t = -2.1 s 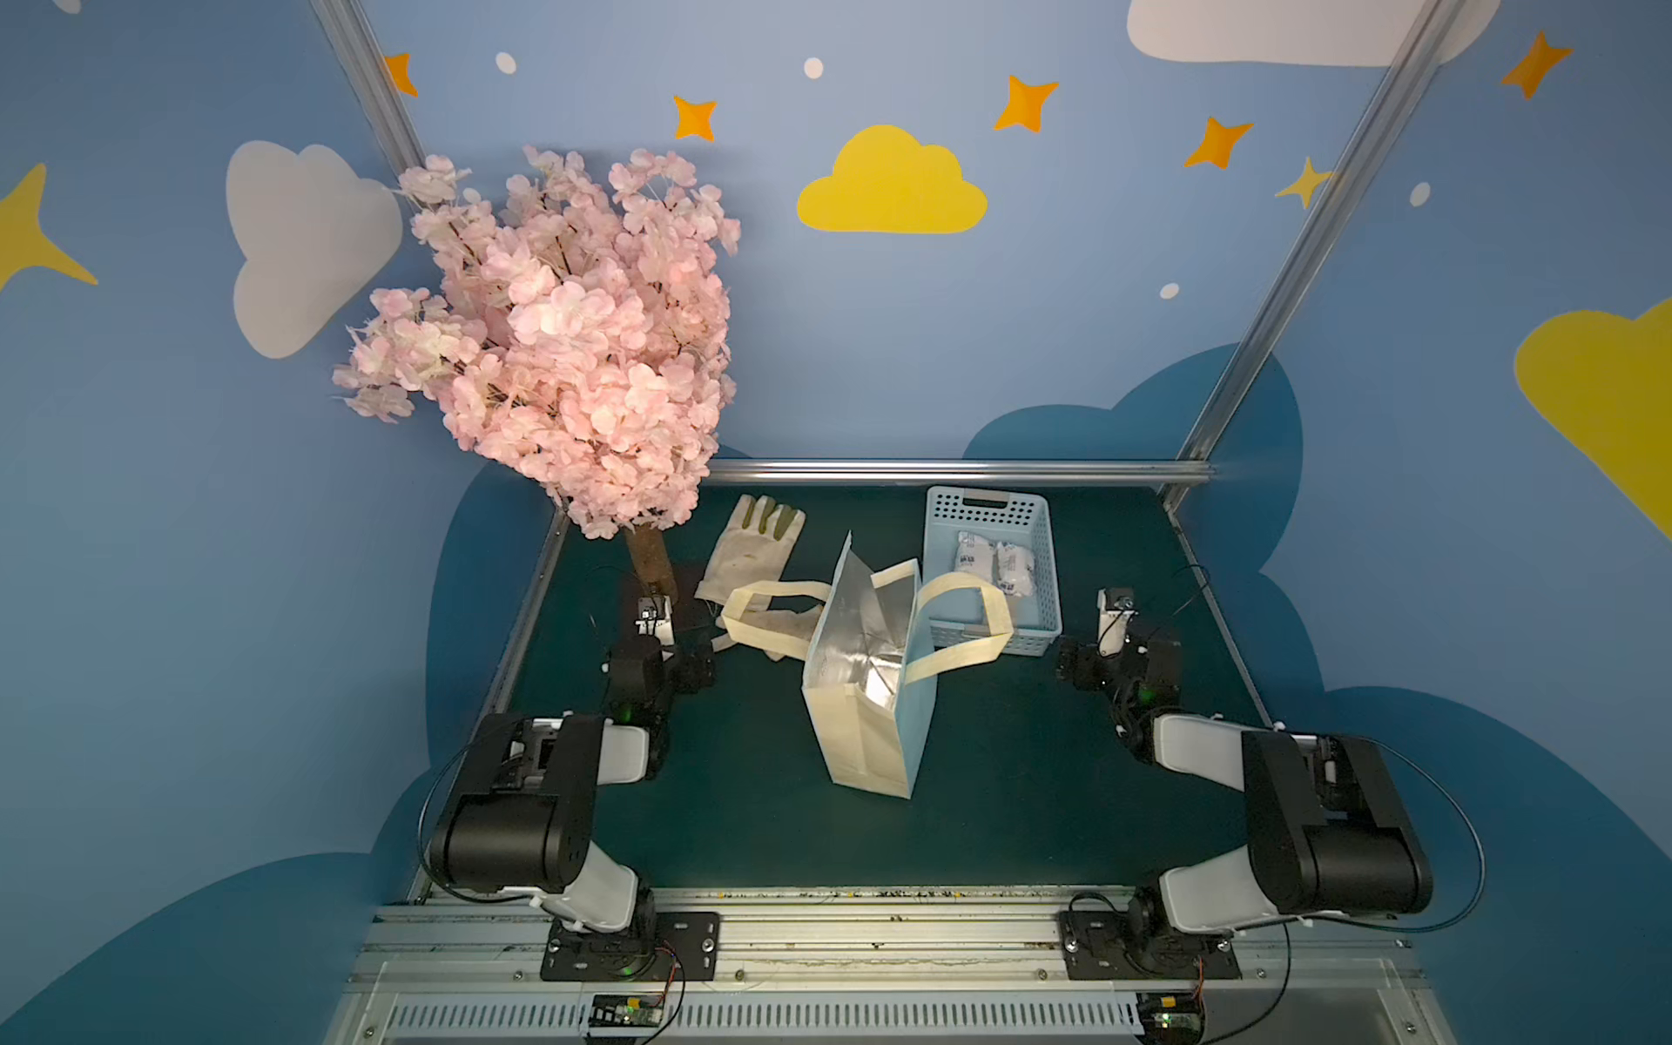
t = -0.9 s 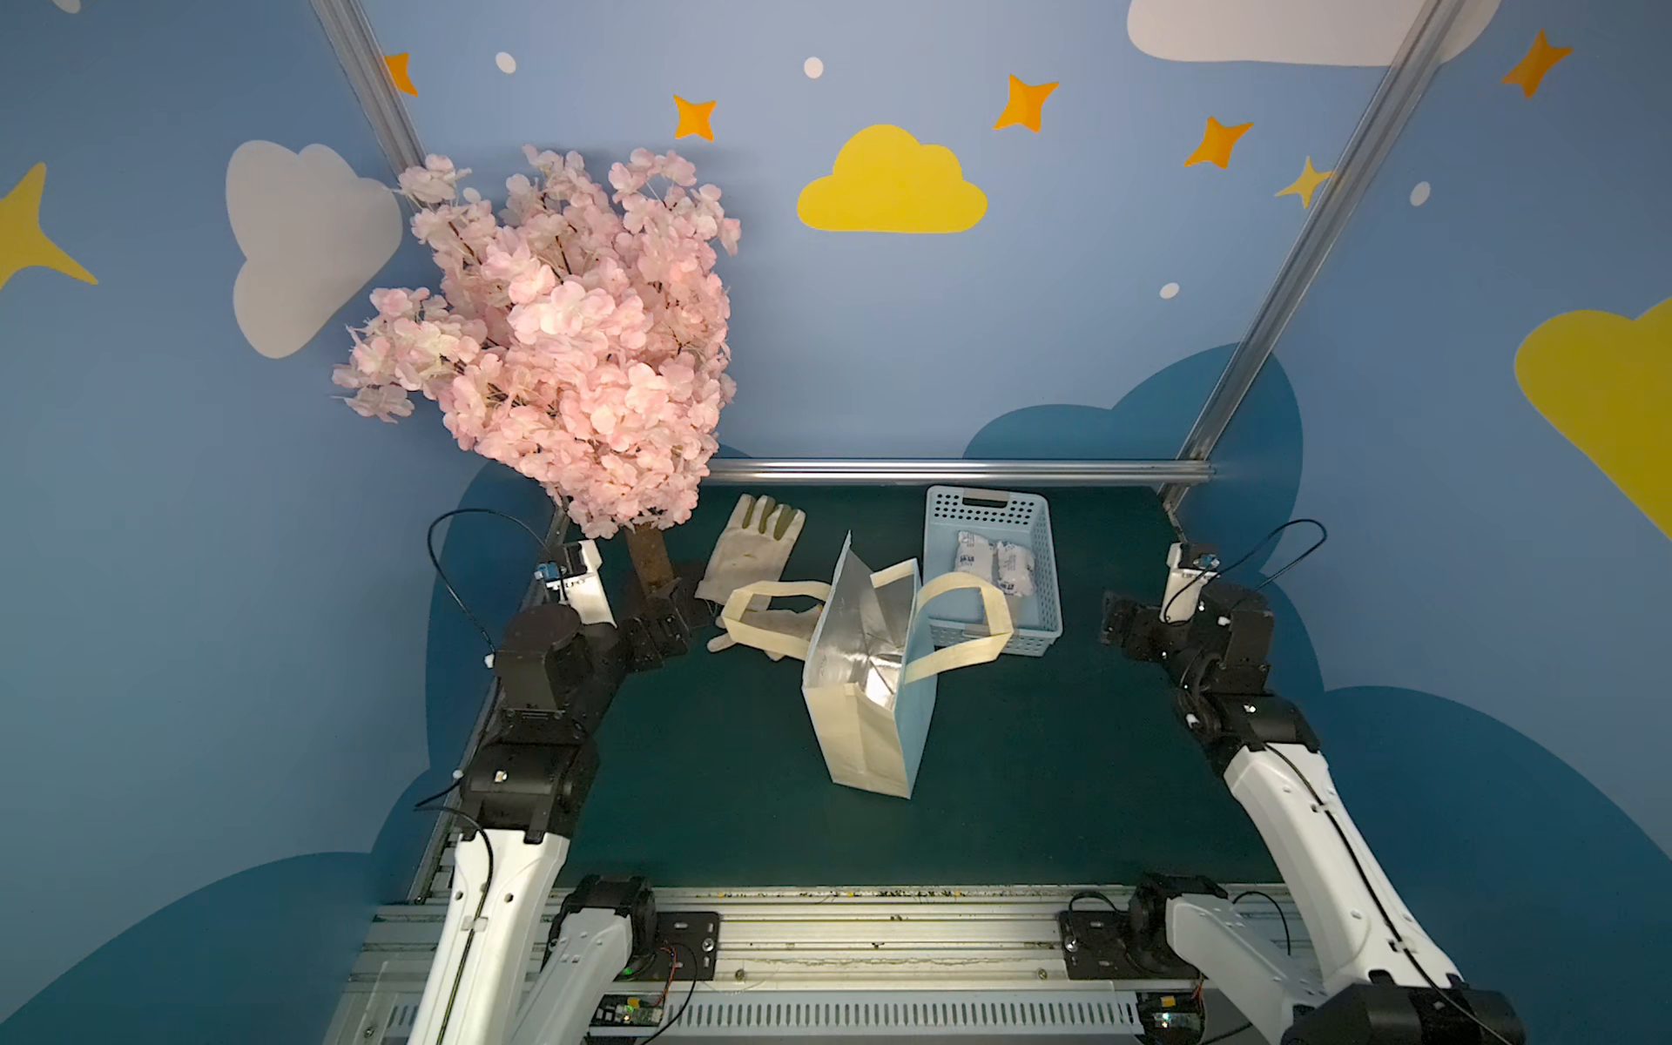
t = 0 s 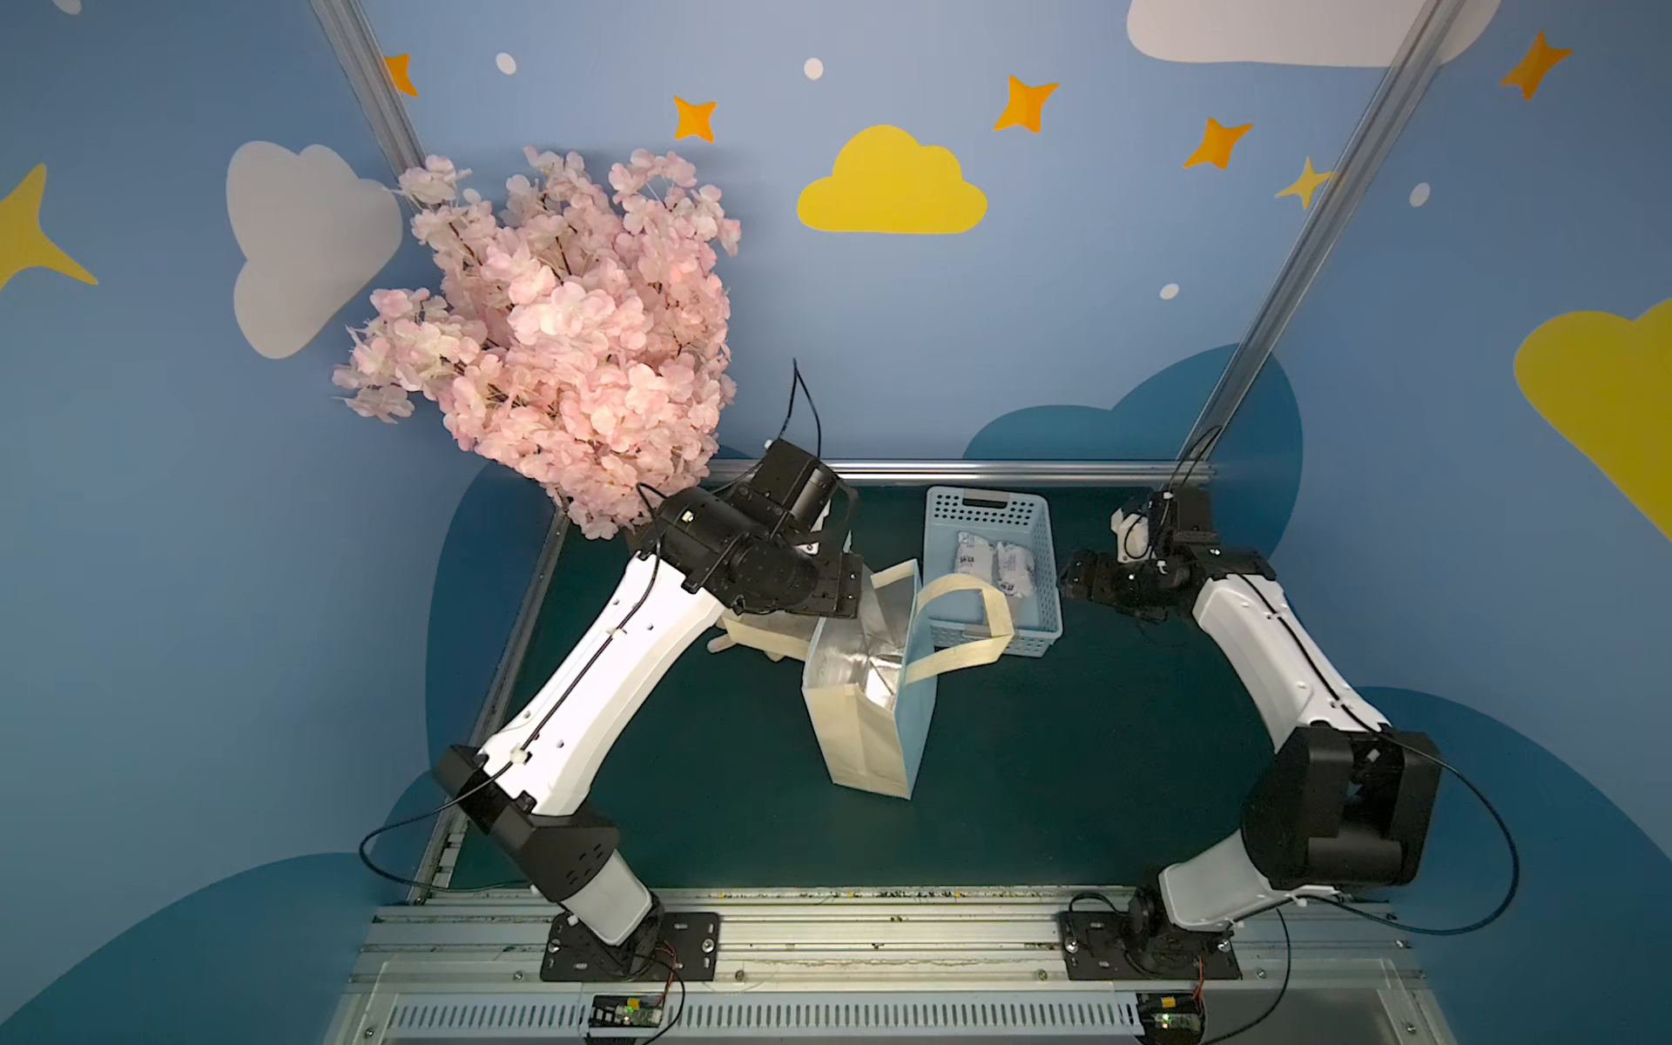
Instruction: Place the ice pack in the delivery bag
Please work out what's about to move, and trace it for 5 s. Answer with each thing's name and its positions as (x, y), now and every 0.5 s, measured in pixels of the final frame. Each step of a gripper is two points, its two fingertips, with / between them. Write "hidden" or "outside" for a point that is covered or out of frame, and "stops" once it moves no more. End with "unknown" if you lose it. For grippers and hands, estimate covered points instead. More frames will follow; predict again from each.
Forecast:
insulated delivery bag: (867, 669) (866, 673) (857, 679) (827, 673) (837, 647) (870, 645) (875, 656) (878, 658) (877, 655) stops
light blue plastic basket: (990, 567) (990, 567) (991, 568) (1001, 581) (1035, 617) stops
white printed ice pack: (974, 559) (974, 559) (975, 560) (985, 570) (1016, 604) (1016, 606) (1016, 606) (1016, 609) (988, 568) (924, 558) (870, 627)
white printed ice pack: (1014, 570) (1014, 570) (1014, 570) (1025, 581) (1058, 617) stops
plain greyish ice pack: (1001, 609) (1001, 609) (1001, 610) (1012, 624) (1045, 664) stops
robot's left gripper: (791, 591)/(856, 595) (839, 591)/(848, 593) (832, 595)/(832, 595) (797, 594)/(797, 594) (827, 576)/(827, 576) (849, 577)/(849, 577) (856, 593)/(856, 593) (857, 591)/(857, 591) (852, 586)/(853, 586) stops
robot's right gripper: (1060, 582)/(1117, 598) (1056, 592)/(1096, 603) (1049, 616)/(1065, 621) (1066, 637)/(1068, 637) (1102, 672)/(1124, 677) (1045, 585)/(1093, 593) (992, 599)/(1043, 608) (999, 608)/(1029, 612) (1010, 546)/(1045, 551) (885, 561)/(914, 549) (868, 568)/(919, 550)

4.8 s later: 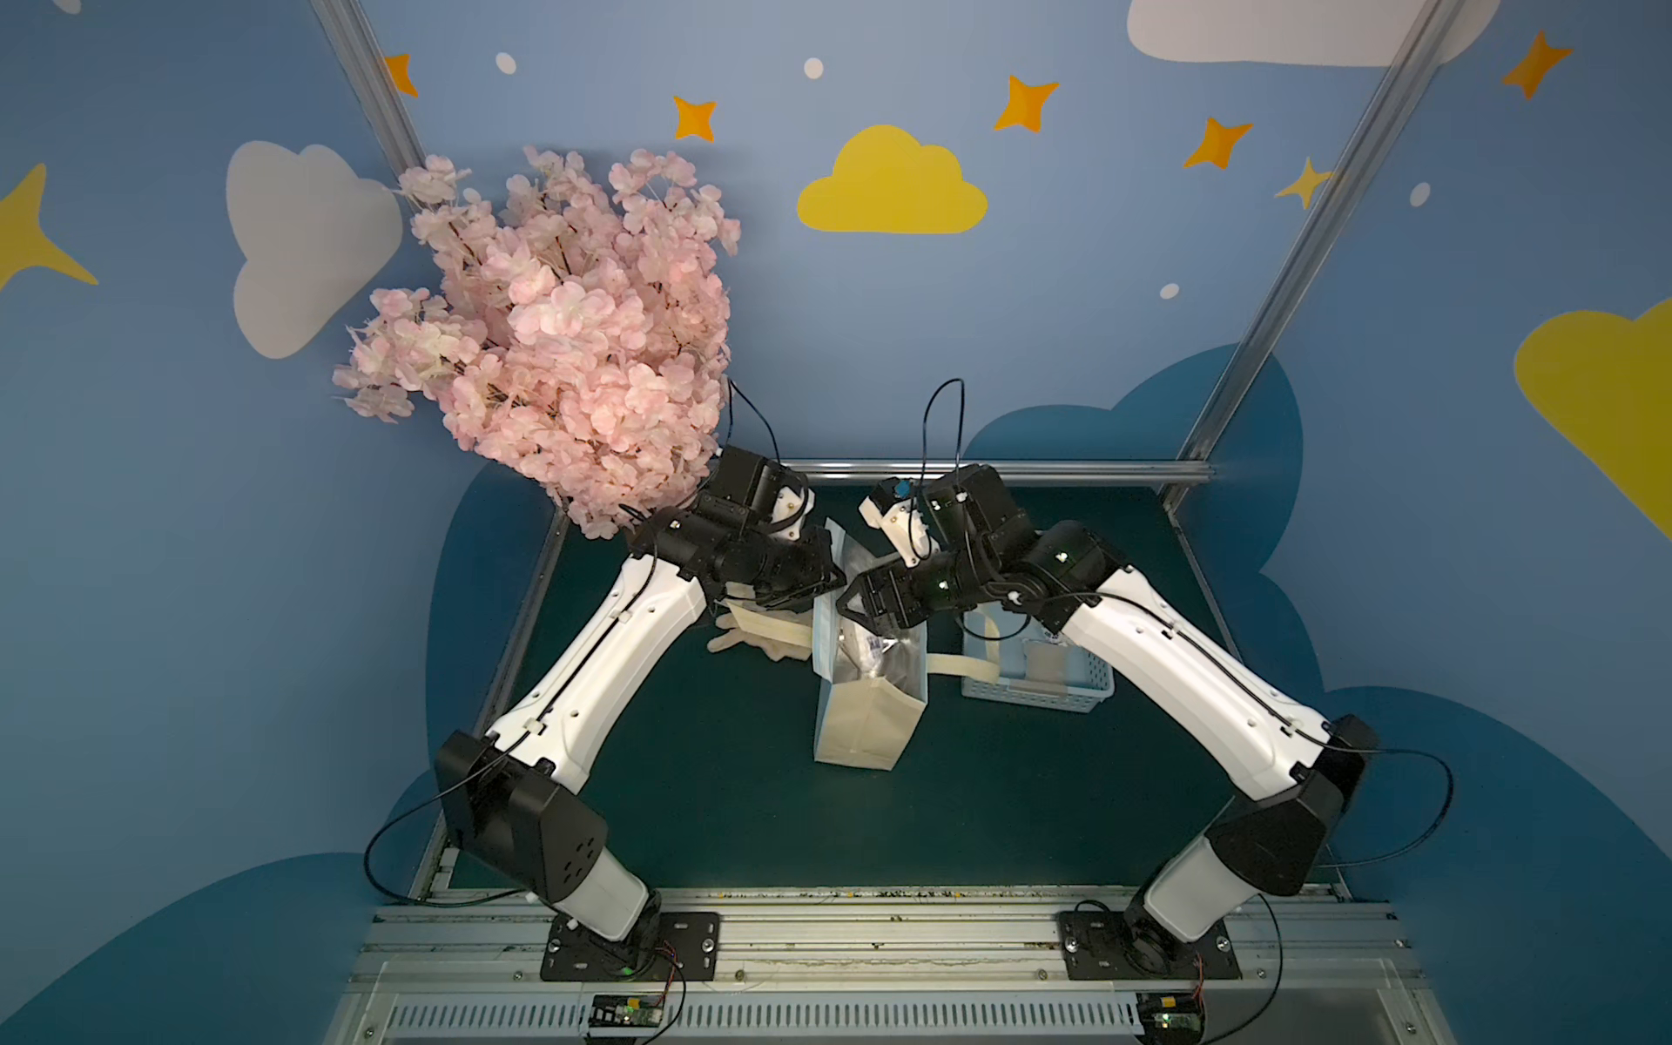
white printed ice pack: (1058, 617) (1058, 617) (1058, 617) (1058, 615) (1035, 594) (934, 520) (879, 615) (877, 631) stops
plain greyish ice pack: (1045, 664) (1045, 664) (1045, 664) (1045, 664) (1045, 664) (1045, 664) (1045, 664) (1045, 664) (1045, 664) (1045, 664) (972, 536)
robot's right gripper: (840, 605)/(884, 585) (995, 541)/(1056, 541) (1026, 605)/(1084, 605) (1030, 626)/(1070, 627) (1038, 598)/(1061, 598) (925, 543)/(944, 533) (856, 590)/(902, 562) (1026, 585)/(1084, 583) (1017, 671)/(1076, 676) (1027, 666)/(1052, 669) (959, 550)/(982, 544)

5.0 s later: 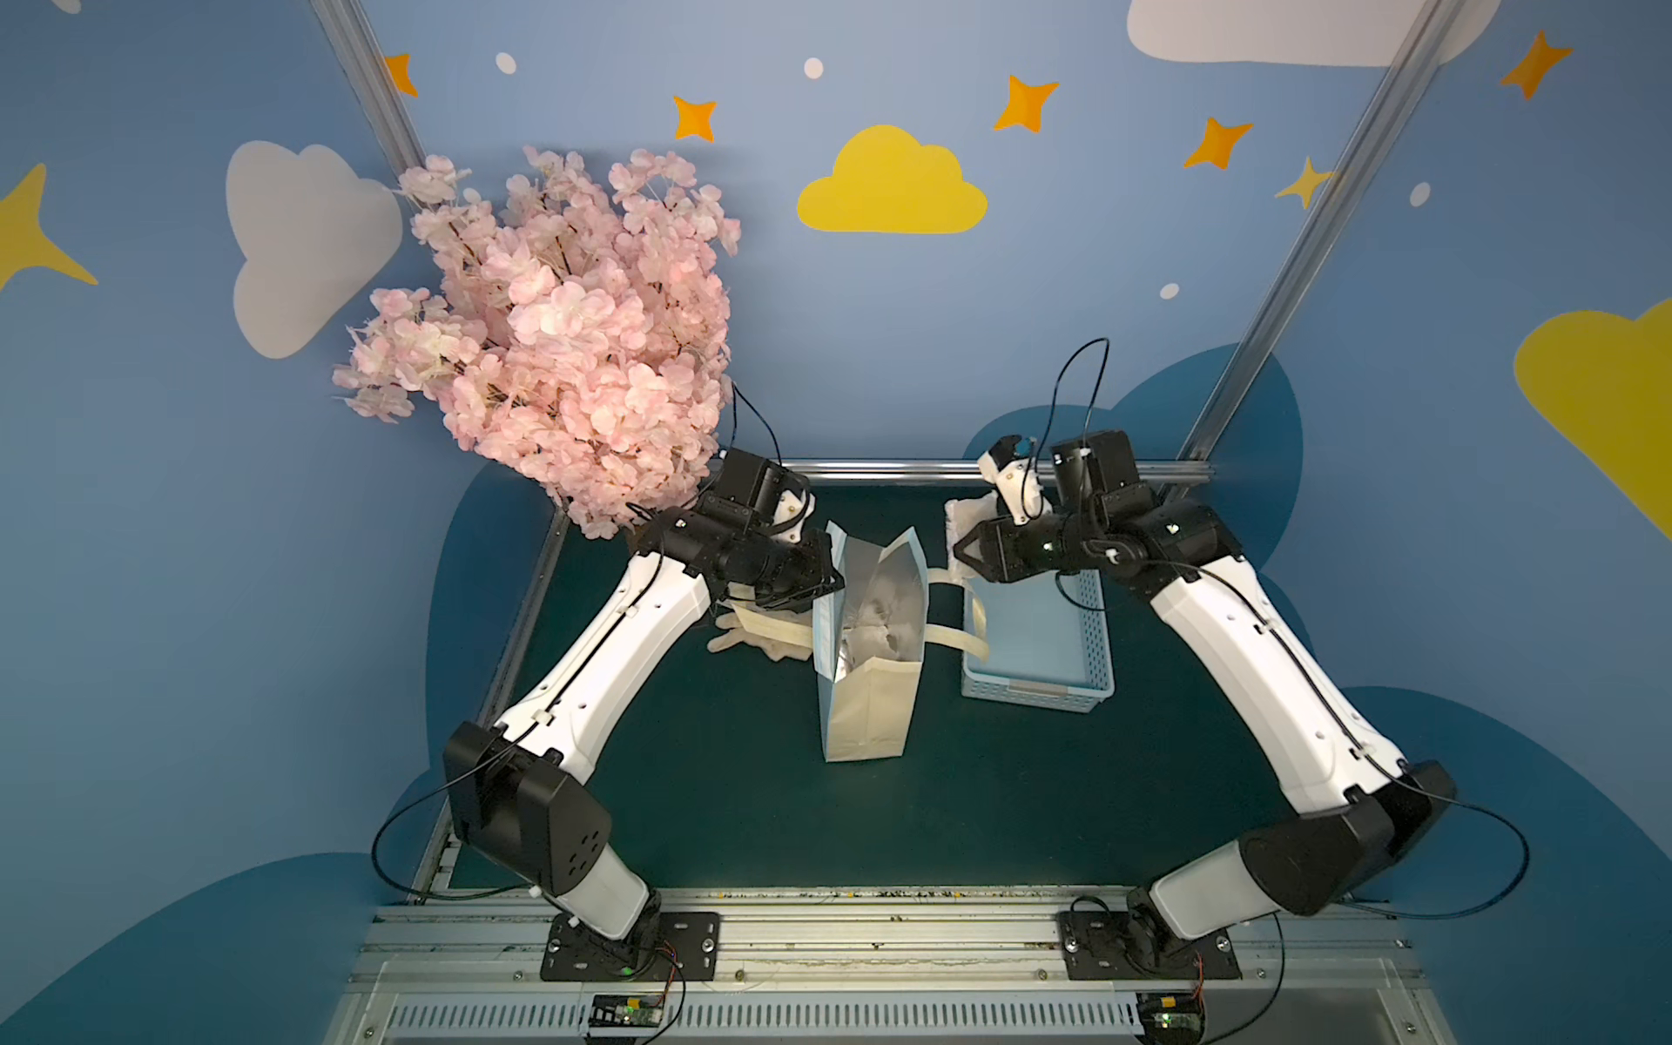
plain greyish ice pack: (972, 536) (870, 590) (873, 608) (875, 619) (875, 619) (875, 619) hidden hidden hidden hidden hidden
robot's left gripper: (841, 582)/(841, 582) (841, 582)/(841, 582) (804, 610)/(843, 599) (791, 637)/(849, 630) (816, 632)/(857, 631) (837, 637)/(837, 637) (824, 634)/(825, 634) stops
robot's right gripper: (959, 550)/(982, 544) (864, 591)/(895, 571) (914, 549)/(964, 523) (923, 550)/(973, 526) (927, 560)/(976, 536) (932, 600)/(956, 560) (857, 679)/(859, 648) (823, 668)/(825, 641) stops

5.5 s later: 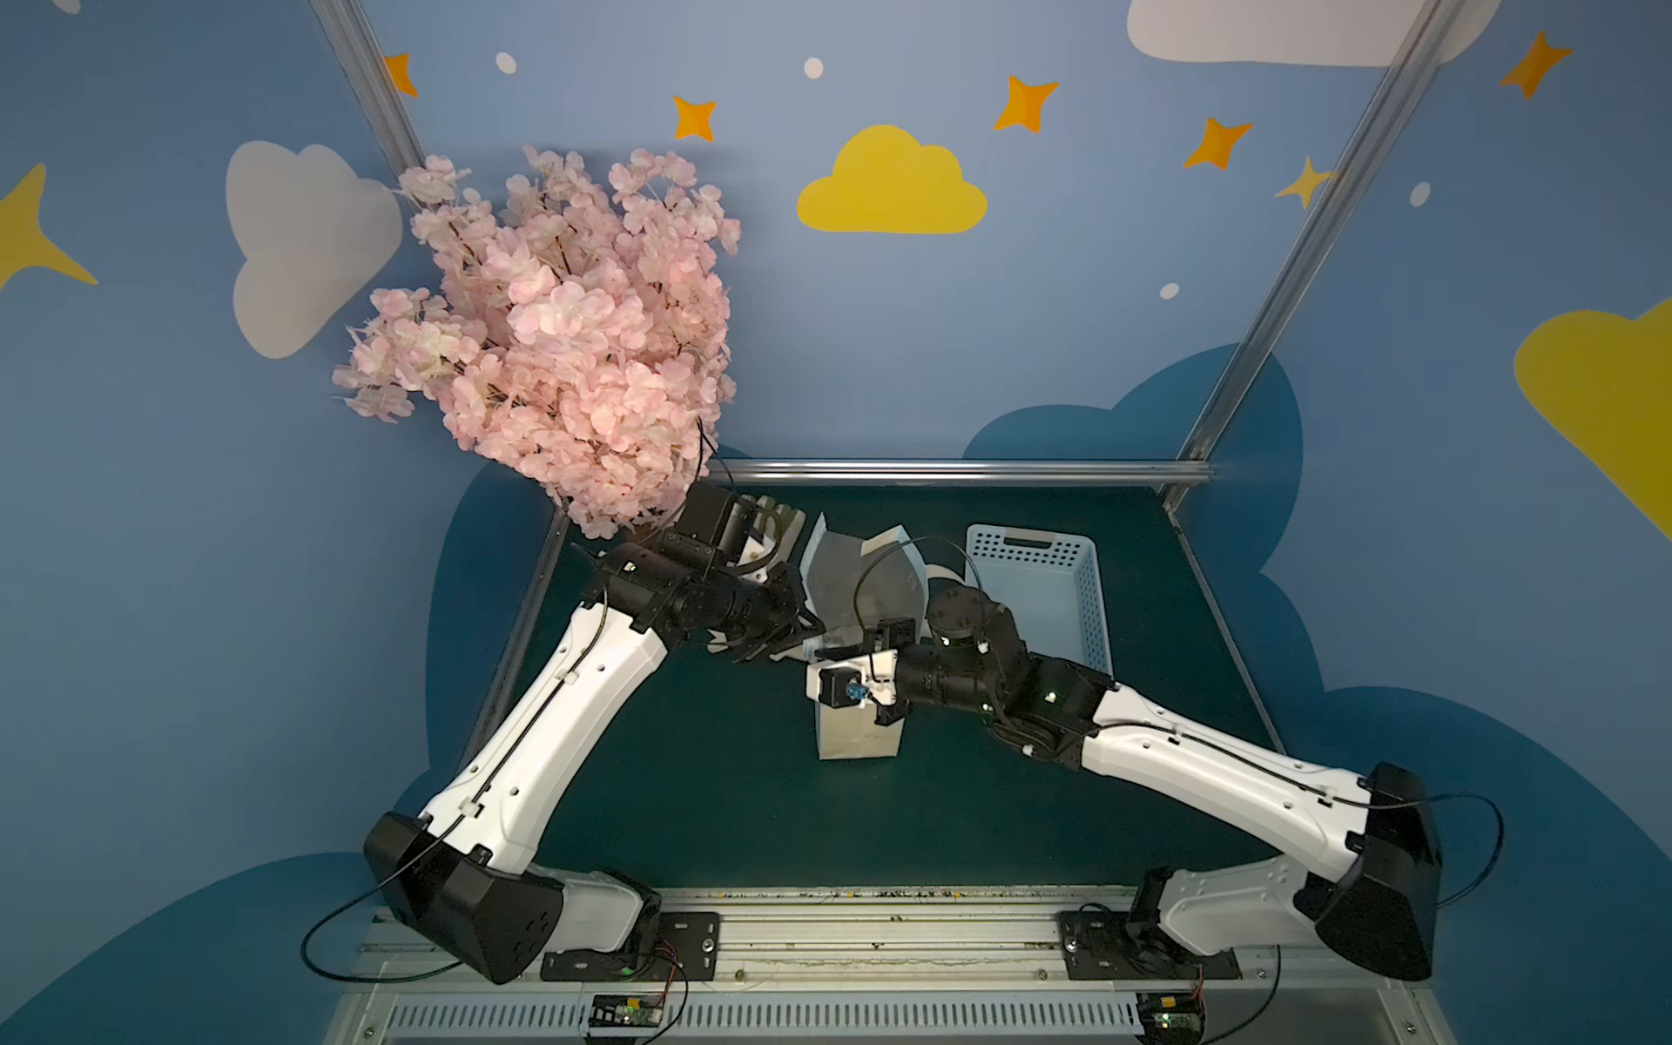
robot's right gripper: (820, 660)/(821, 651) (817, 658)/(818, 644) (815, 665)/(815, 651) (811, 674)/(811, 656) (816, 674)/(815, 652) (854, 672)/(857, 629) (883, 672)/(891, 627) (888, 672)/(896, 632) (854, 693)/(857, 661) (839, 677)/(841, 653) (831, 665)/(832, 649)

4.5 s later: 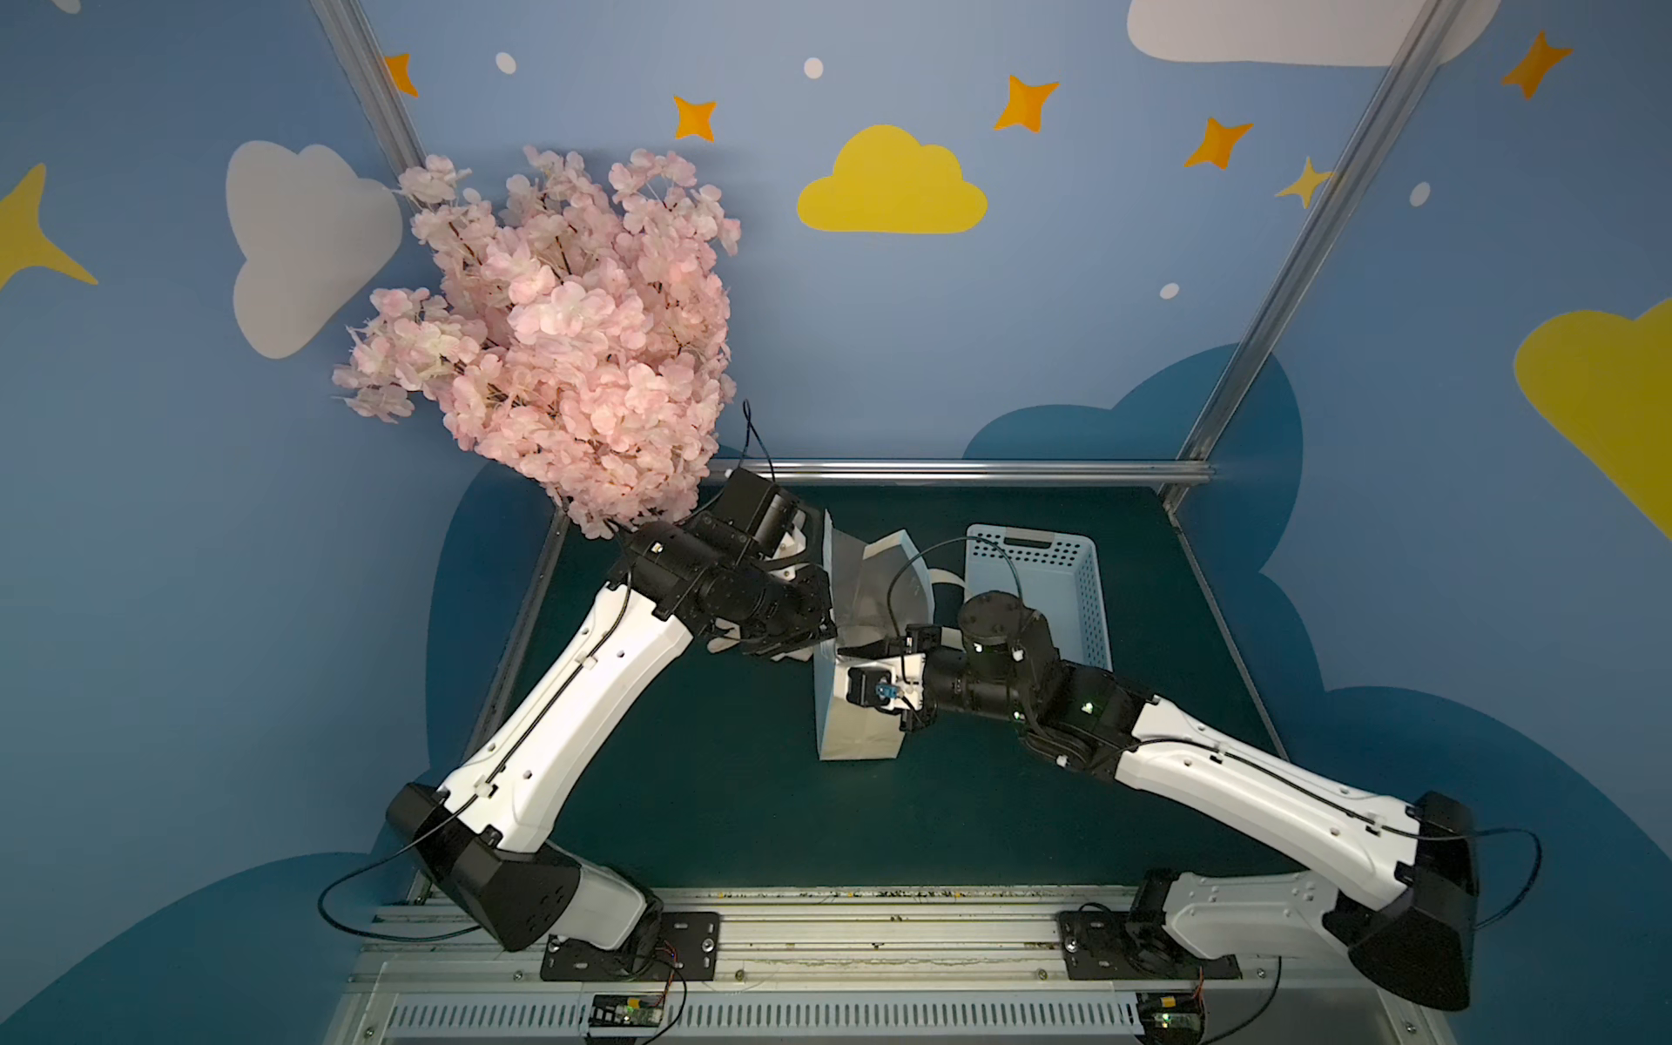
robot's right gripper: (839, 677)/(841, 653) (831, 665)/(832, 649) (841, 666)/(843, 630) (839, 675)/(837, 654) (839, 664)/(837, 646) (834, 662)/(832, 647) (831, 661)/(830, 651) (831, 653)/(831, 653) (835, 643)/(835, 643) (837, 661)/(836, 637) (830, 660)/(830, 646)

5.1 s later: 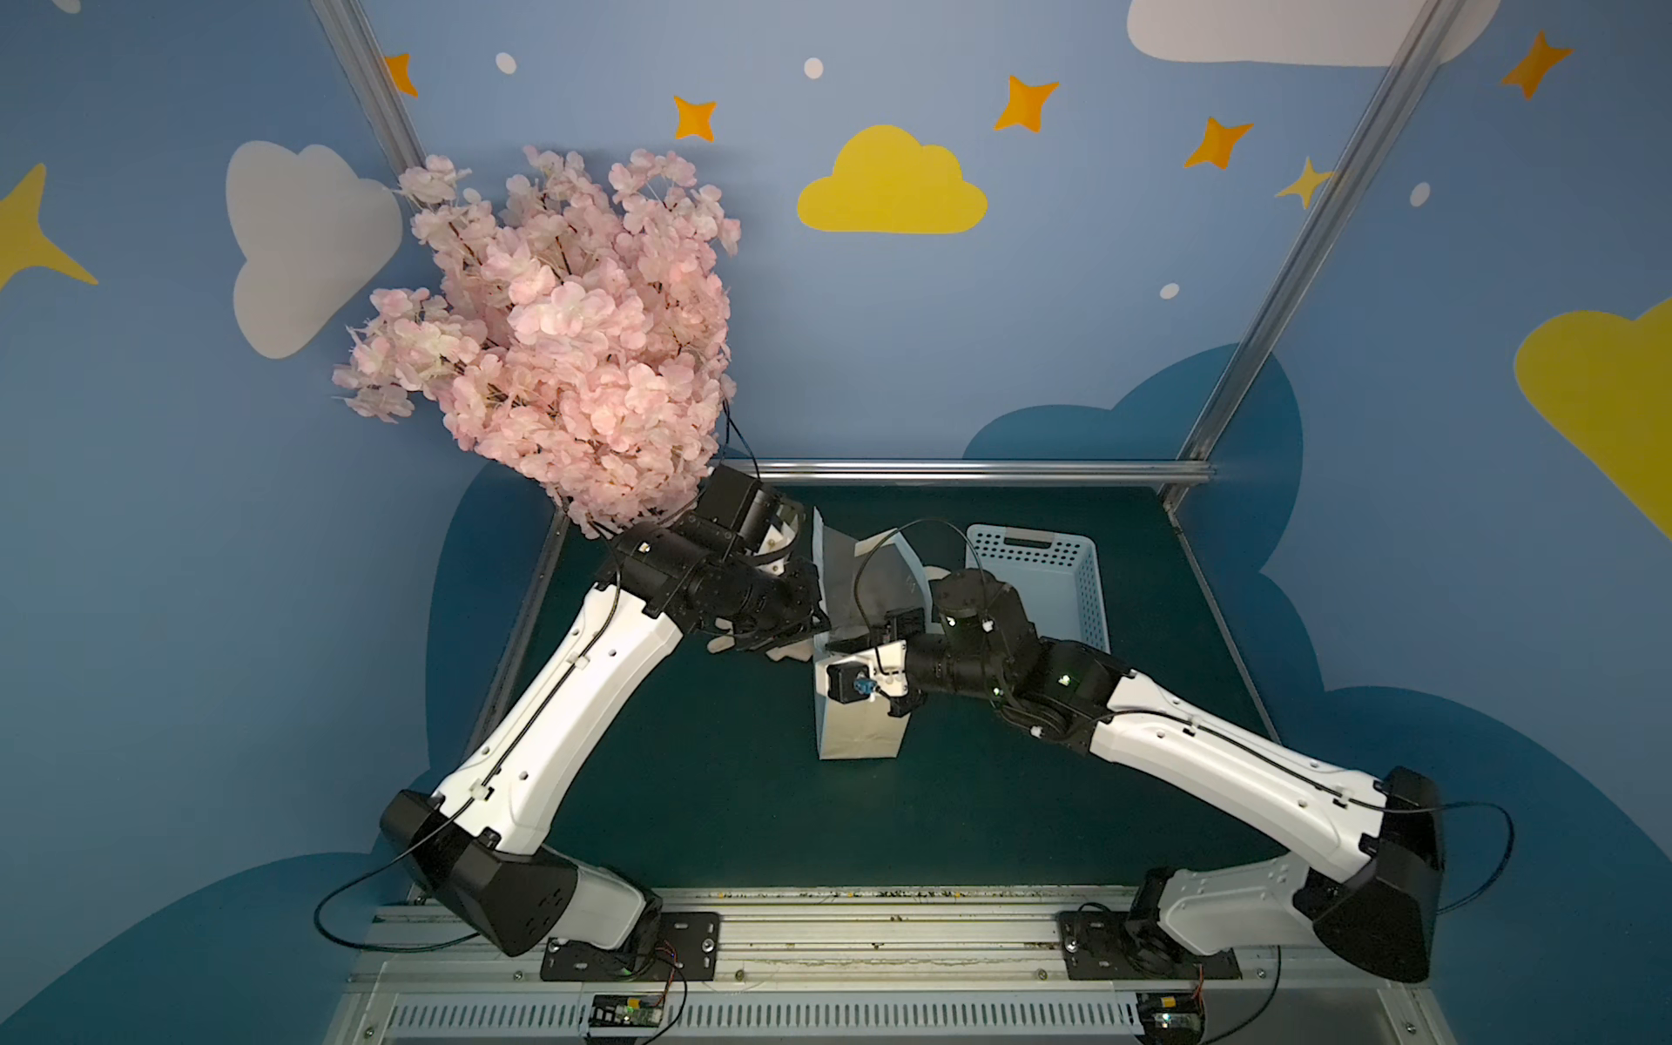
white adhesive backing strip: (820, 585) (820, 585) (820, 585) (820, 585) (822, 585) (829, 575) (843, 556) (860, 502) (888, 355) (1082, 520) (1124, 674)
robot's left gripper: (828, 624)/(828, 624) (828, 625)/(829, 625) (828, 625)/(829, 625) (829, 625)/(829, 625) (829, 625)/(829, 625) (789, 611)/(833, 595) (807, 623)/(843, 621) (795, 629)/(837, 641) (784, 679)/(823, 702) (786, 686)/(823, 716) (798, 678)/(832, 714)
robot's right gripper: (830, 660)/(829, 647) (831, 652)/(830, 635) (827, 653)/(827, 638) (824, 656)/(823, 643) (824, 650)/(824, 650) (844, 619)/(844, 619) (858, 595)/(858, 595) (881, 446)/(881, 446) (962, 313)/(962, 313) (1126, 485)/(1126, 485) (1201, 687)/(1201, 687)

